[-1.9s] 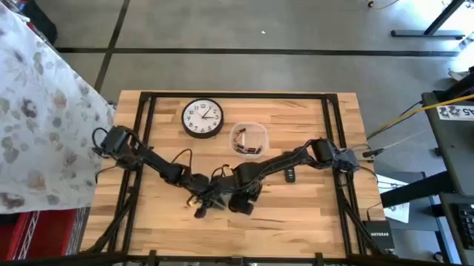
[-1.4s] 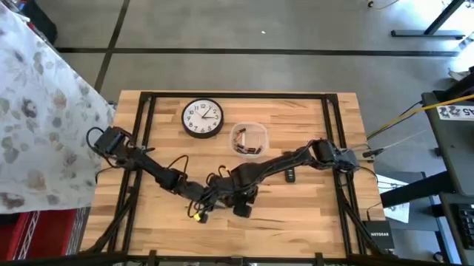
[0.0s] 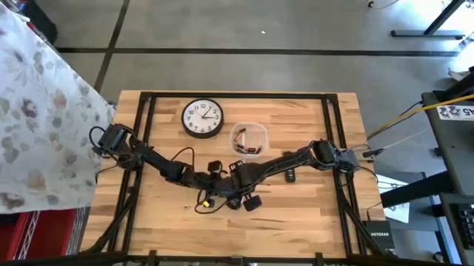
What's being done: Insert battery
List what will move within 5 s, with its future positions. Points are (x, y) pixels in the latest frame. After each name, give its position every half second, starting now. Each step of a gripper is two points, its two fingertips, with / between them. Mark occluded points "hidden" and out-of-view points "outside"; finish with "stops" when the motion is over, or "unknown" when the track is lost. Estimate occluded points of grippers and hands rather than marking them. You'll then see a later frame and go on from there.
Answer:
left gripper: (230, 194)/(232, 185) (227, 202)/(230, 191) (224, 206)/(229, 195) (222, 208)/(227, 198) (223, 203)/(226, 195) (224, 198)/(225, 193) (220, 203)/(222, 198) (216, 210)/(218, 205) (217, 213)/(220, 208) (226, 210)/(228, 205) (229, 208)/(231, 203)

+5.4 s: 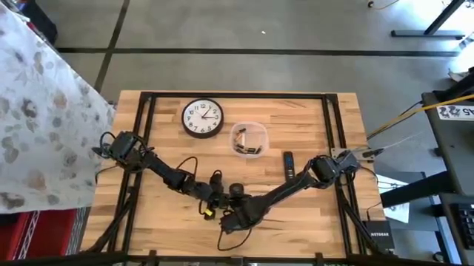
left gripper: (231, 207)/(233, 202) (232, 208)/(234, 202) (226, 205)/(228, 201) (220, 203)/(222, 199) (214, 201)/(216, 197) (214, 200)/(215, 197) (213, 200)/(215, 197) (213, 199)/(214, 195) (210, 202)/(211, 198) (209, 211)/(210, 205) (217, 216)/(220, 206)
right gripper: (235, 206)/(232, 201) (236, 211)/(233, 206) (236, 213)/(233, 207) (235, 214)/(232, 209) (234, 216)/(231, 210) (234, 214)/(231, 208) (233, 214)/(230, 208) (233, 214)/(230, 208) stops

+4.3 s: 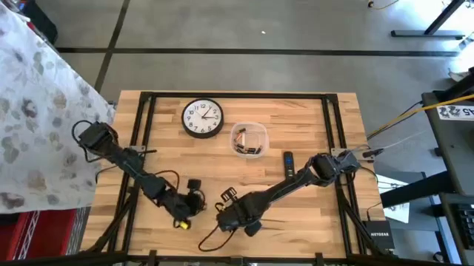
left gripper: (205, 209)/(207, 205) (214, 214)/(216, 206) (222, 219)/(226, 207) (224, 218)/(226, 204) (227, 211)/(231, 194) (227, 209)/(229, 193) (227, 208)/(227, 191) stops
right gripper: (231, 217)/(228, 211) (231, 217)/(228, 211) (231, 217)/(228, 211) (232, 220)/(229, 214) (233, 225)/(230, 219) (241, 226)/(238, 220) (249, 226)/(247, 221) (257, 227)/(256, 222) (264, 225)/(265, 221) (276, 226)/(277, 220) (279, 225)/(281, 219)

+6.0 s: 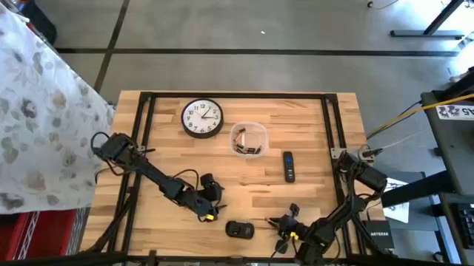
left gripper: (227, 205)/(224, 188) (227, 206)/(224, 189) (227, 206)/(224, 189) (227, 206)/(224, 190) (227, 206)/(224, 190) (227, 206)/(224, 190) (226, 207)/(224, 190) (225, 212)/(224, 195) (221, 223)/(225, 206) (224, 225)/(228, 208) (226, 225)/(230, 209)
right gripper: (268, 222)/(270, 218) (268, 223)/(270, 218) (267, 224)/(270, 217) (269, 225)/(272, 219) (271, 224)/(273, 219) (270, 223)/(272, 219) (262, 223)/(264, 220) (236, 228)/(238, 224) (234, 228)/(234, 224) (232, 224)/(233, 220) (231, 221)/(231, 218)

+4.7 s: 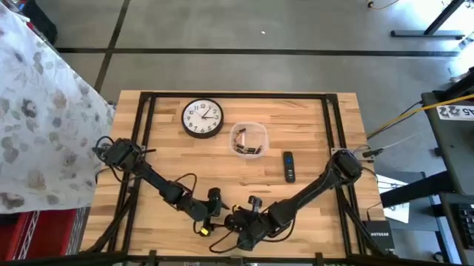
right gripper: (231, 222)/(232, 219) (230, 221)/(231, 217) (229, 219)/(230, 215) (228, 216)/(229, 213) (227, 214)/(229, 210) (227, 214)/(229, 210) (227, 214)/(229, 210) (228, 214)/(229, 210) (229, 215)/(231, 211) (231, 216)/(232, 213) (233, 220)/(235, 216)

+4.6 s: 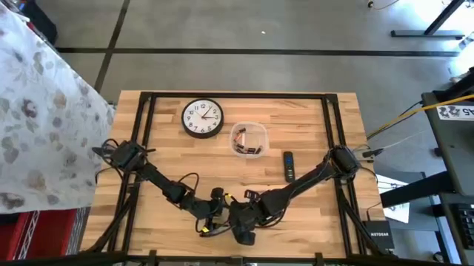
left gripper: (228, 225)/(232, 208) (227, 229)/(233, 214) (227, 233)/(235, 220) (232, 233)/(240, 222) (238, 233)/(245, 223) stops
right gripper: (231, 216)/(233, 213) (234, 221)/(236, 217) (236, 225)/(238, 222) (236, 225)/(238, 222) (238, 225)/(240, 222) (239, 224)/(242, 220) (240, 222)/(243, 219) (239, 221)/(242, 218) stops

